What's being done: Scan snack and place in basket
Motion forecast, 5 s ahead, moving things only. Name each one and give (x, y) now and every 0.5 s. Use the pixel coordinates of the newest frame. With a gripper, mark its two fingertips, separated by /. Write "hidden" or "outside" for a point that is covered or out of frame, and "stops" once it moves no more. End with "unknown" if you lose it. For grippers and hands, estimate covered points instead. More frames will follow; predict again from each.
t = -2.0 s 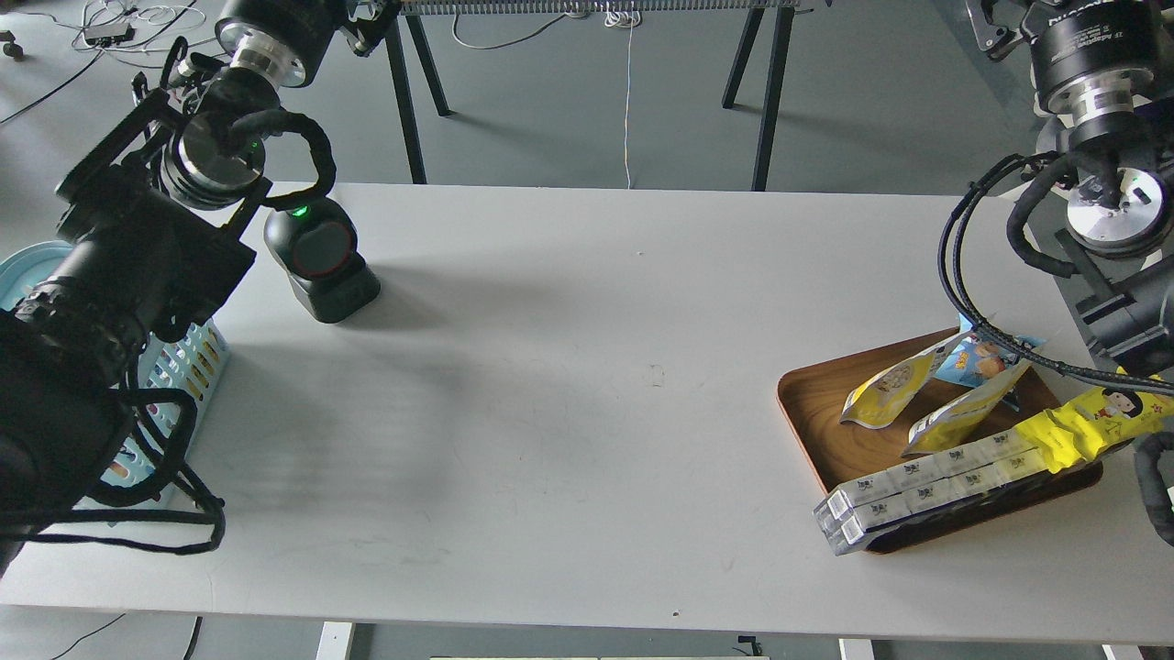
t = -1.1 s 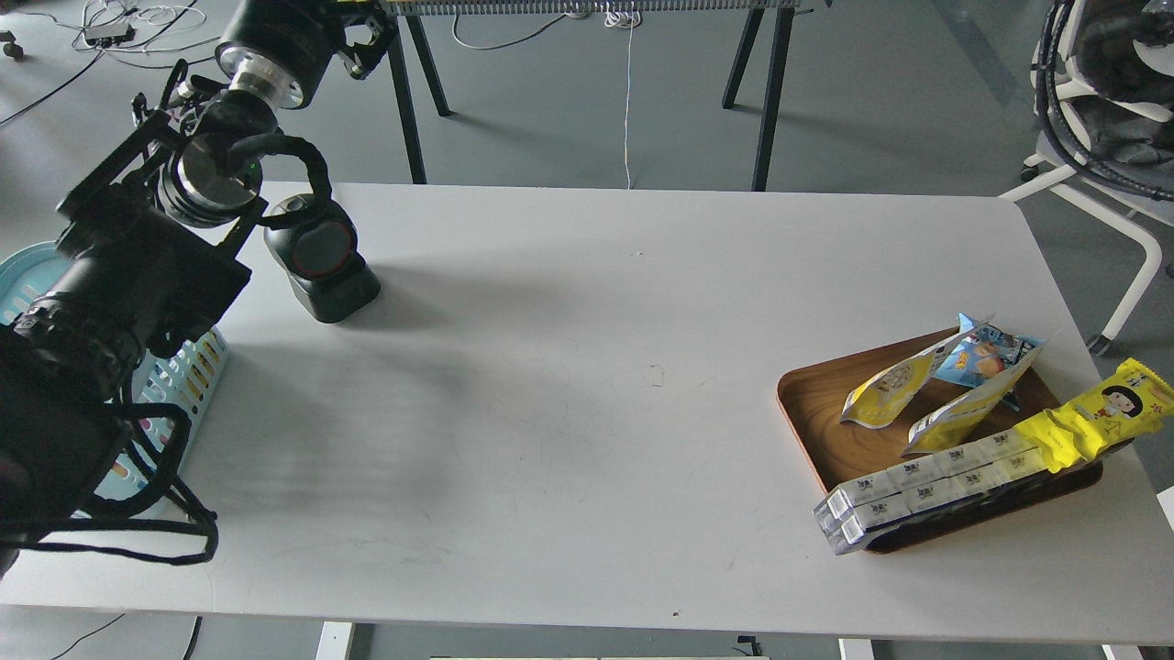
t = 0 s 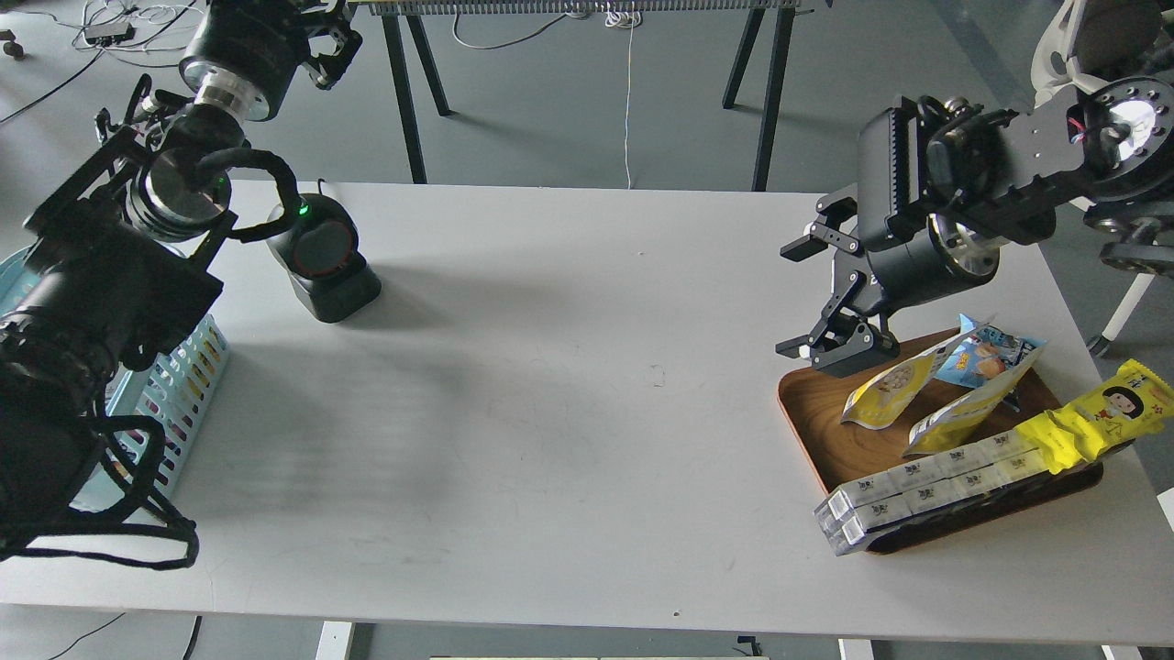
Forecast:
yellow and white snack pouch: (899, 383) (899, 383) (899, 383) (853, 377) (742, 363) (631, 348) (558, 357) (536, 366) (536, 369) (553, 378) (567, 381)
robot's left gripper: outside/(362, 6) outside/(356, 11) outside/(362, 18) outside/(359, 23) outside/(344, 16) outside/(344, 16) outside/(346, 18) outside/(345, 20) outside/(346, 17) outside/(343, 16) outside/(330, 12)
robot's right gripper: (785, 344)/(793, 259) (892, 416)/(882, 330) (922, 382)/(919, 327) (923, 346)/(923, 345) (886, 318)/(886, 318) (706, 288)/(706, 288) (590, 321)/(590, 321) (565, 333)/(565, 333) (568, 343)/(568, 342) (570, 346)/(570, 342) (571, 355)/(571, 335)

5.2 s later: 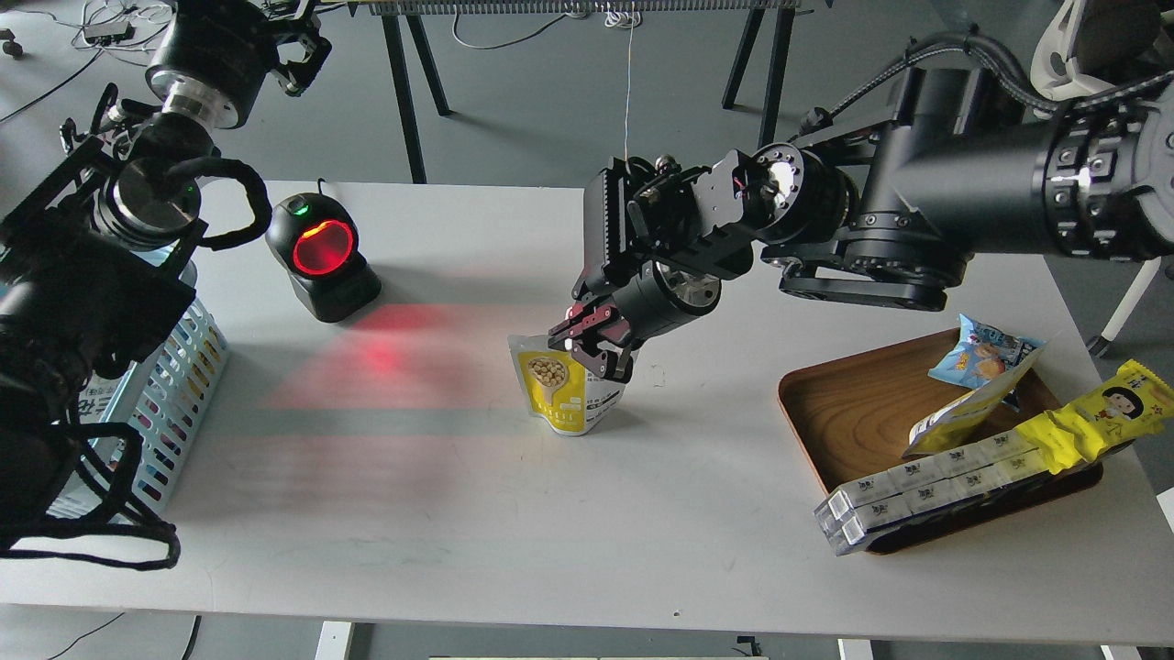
robot's left gripper: outside/(329, 12) outside/(330, 12) outside/(334, 14) outside outside outside outside (683, 161)/(627, 94) (645, 363)/(627, 277) (632, 370)/(619, 315) (590, 382)/(587, 364)
robot's right gripper: (566, 369)/(567, 324) (536, 345)/(544, 268) (597, 116)/(644, 42) outside outside outside outside outside (1093, 14)/(988, 64) (1015, 61)/(922, 106) (1029, 56)/(934, 101)

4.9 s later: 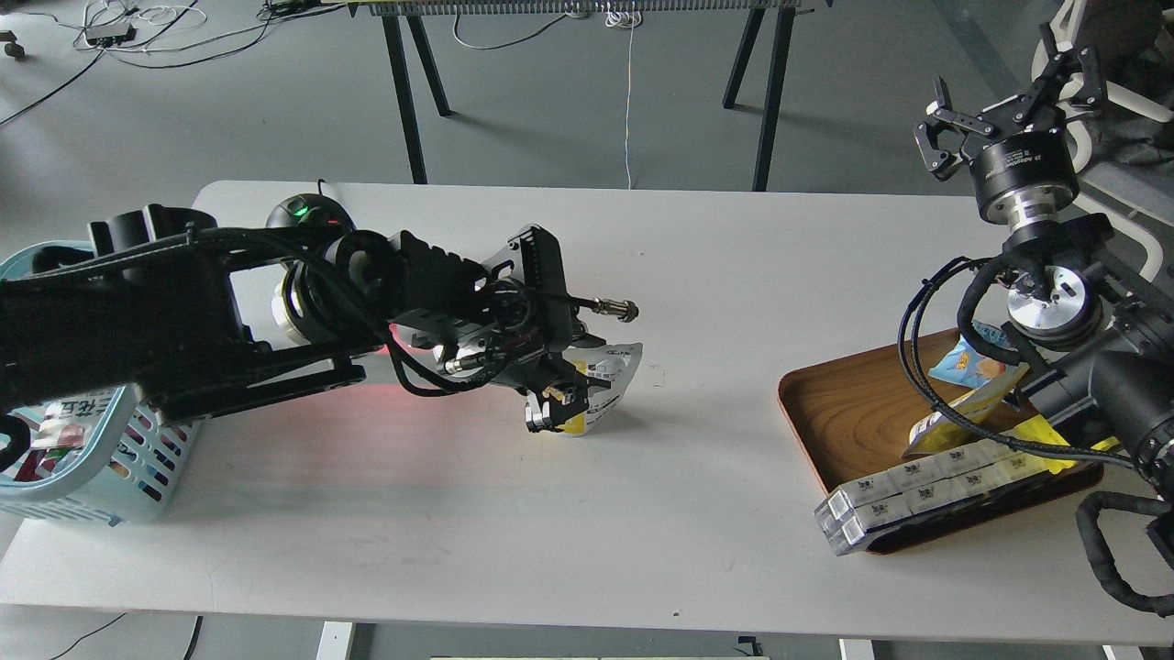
yellow and white snack pouch: (576, 385) (576, 385) (570, 371) (540, 339) (452, 312) (369, 305) (375, 307) (390, 289) (341, 255) (78, 229) (34, 340)
robot's left gripper: (592, 389)/(587, 361) (580, 366)/(580, 365) (563, 349)/(563, 349) (544, 304)/(544, 304) (458, 277)/(458, 277) (339, 272)/(339, 272) (347, 274)/(347, 274) (398, 278)/(398, 278) (350, 222)/(350, 222) outside outside
robot's right gripper: (1028, 56)/(932, 101) (1051, 49)/(952, 93) (1074, 41)/(972, 85) (1080, 32)/(976, 76) (1087, 21)/(981, 66) (1086, 16)/(980, 62) (1090, 7)/(983, 54) (1102, 3)/(993, 50) stops

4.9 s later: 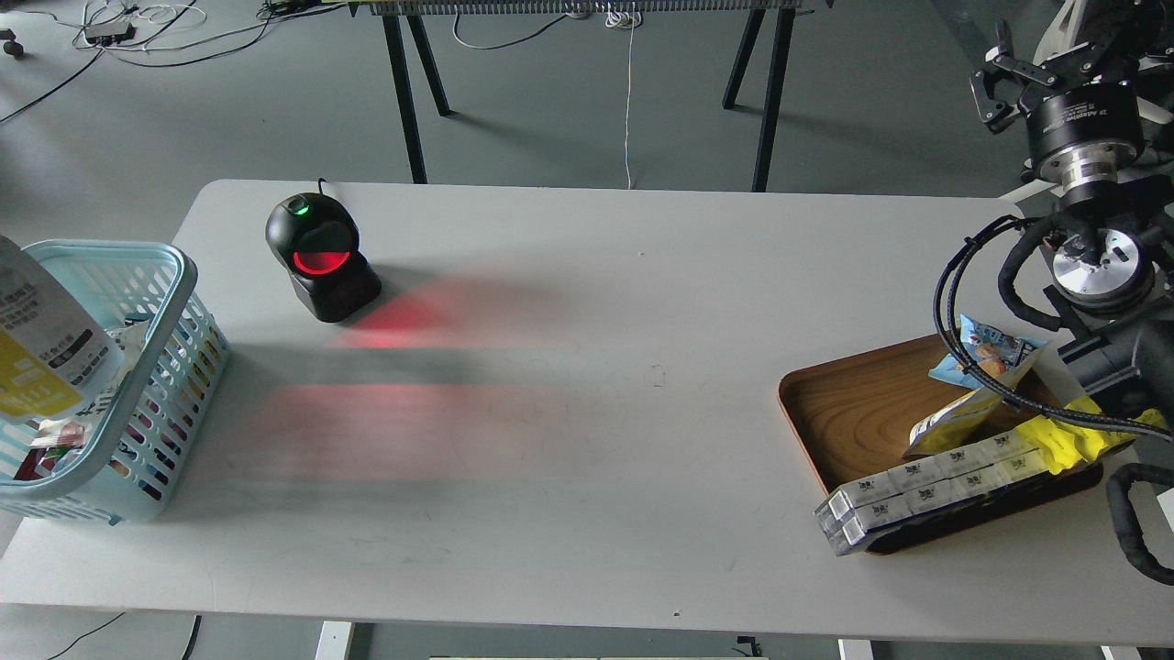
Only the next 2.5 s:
yellow and white snack pouch: (29, 337) (70, 356) (111, 375) (125, 381) stops
robot's right gripper: (1105, 0)/(995, 47) outside/(999, 45) outside/(999, 43) outside outside outside/(1008, 29)

